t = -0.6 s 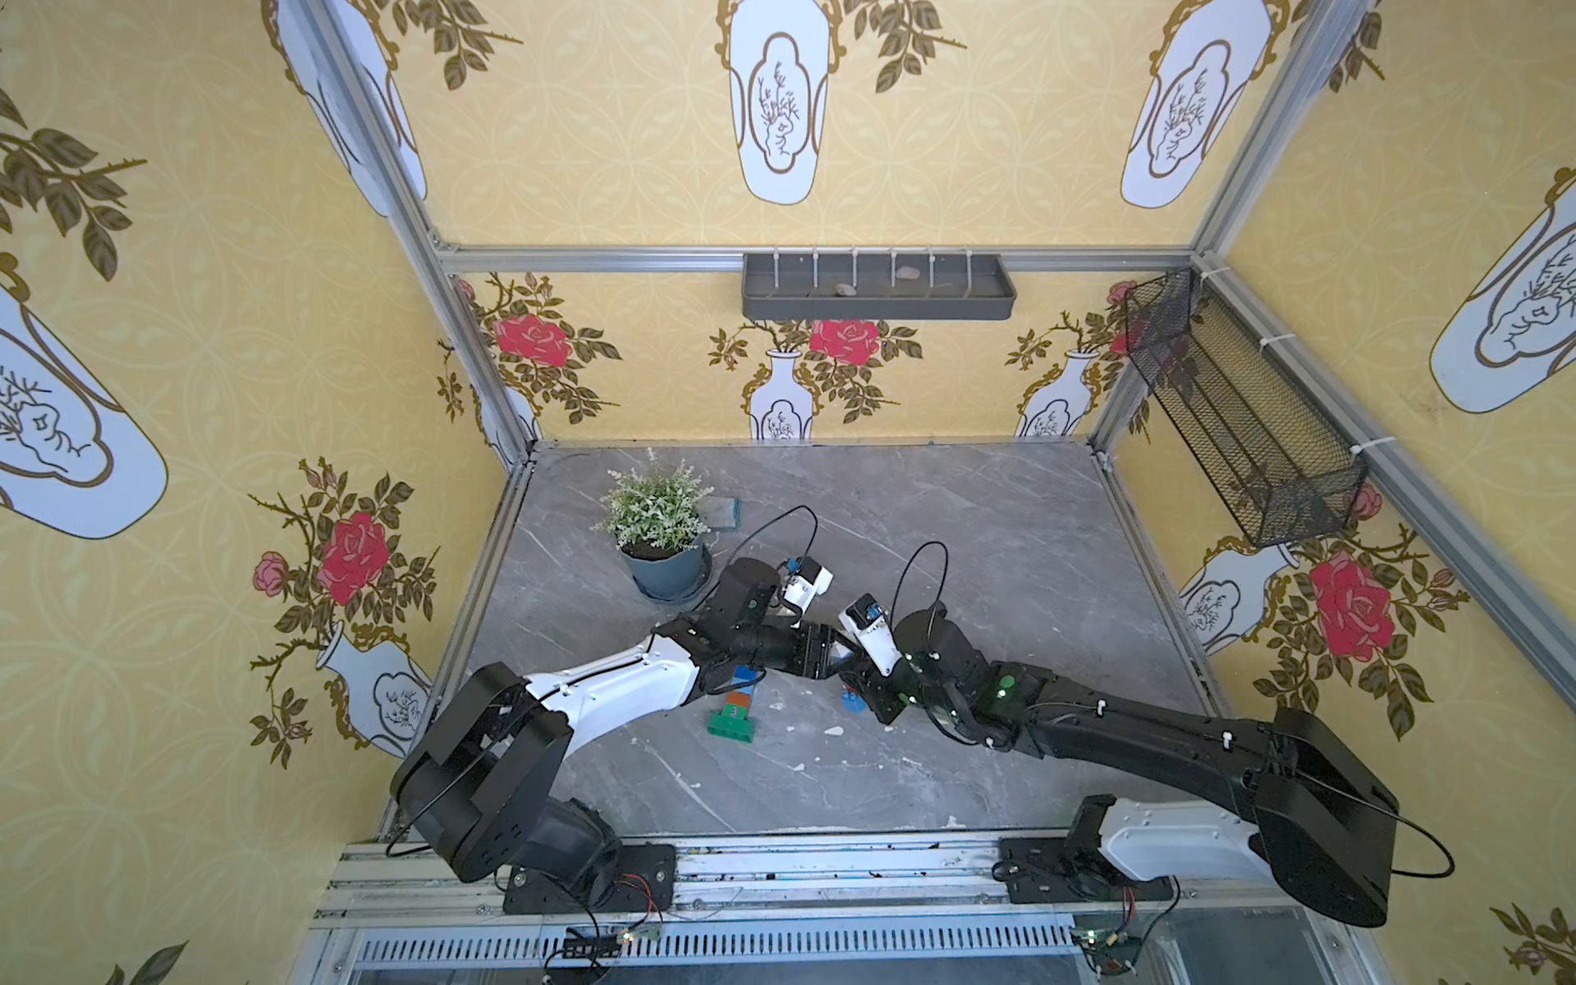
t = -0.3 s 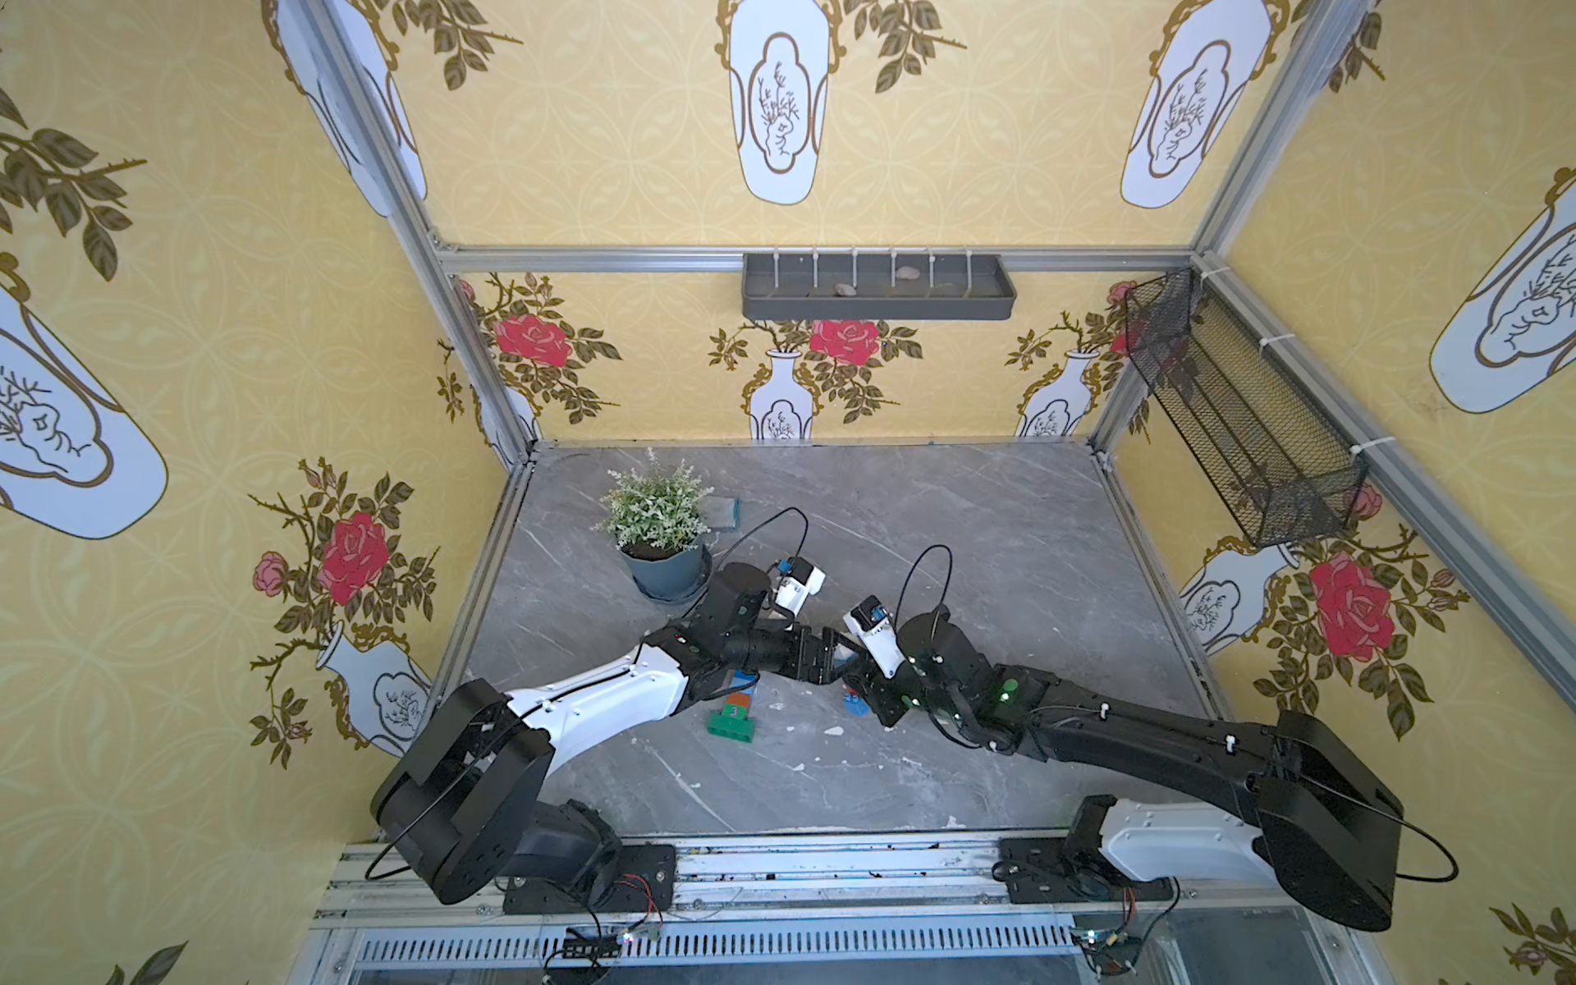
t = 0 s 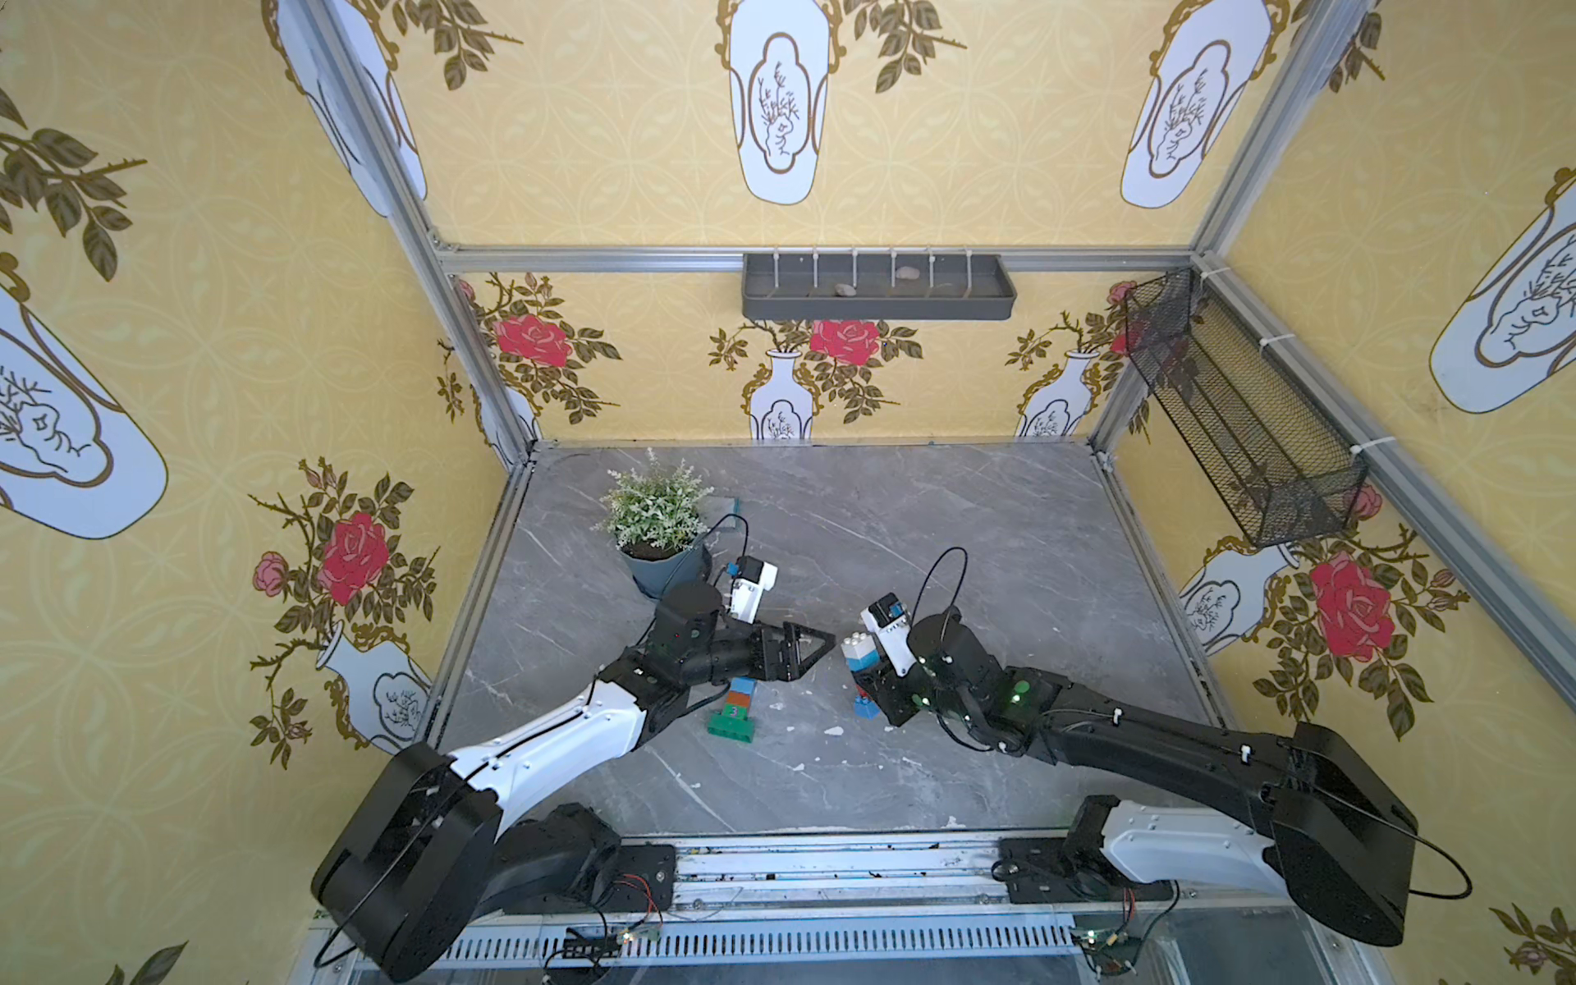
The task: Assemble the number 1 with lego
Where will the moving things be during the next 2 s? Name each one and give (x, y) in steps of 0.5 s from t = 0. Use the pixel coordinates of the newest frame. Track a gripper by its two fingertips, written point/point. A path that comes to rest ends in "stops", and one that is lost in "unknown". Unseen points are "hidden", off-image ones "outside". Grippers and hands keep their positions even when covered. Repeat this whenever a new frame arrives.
robot's left gripper: (796, 636)/(833, 641) (729, 622)/(776, 610) (697, 639)/(747, 619) (692, 651)/(742, 629) (660, 621)/(717, 603)
robot's right gripper: (856, 677)/(871, 666) (859, 683)/(879, 684) (869, 699)/(890, 702) (859, 700)/(892, 704) (868, 634)/(928, 643)

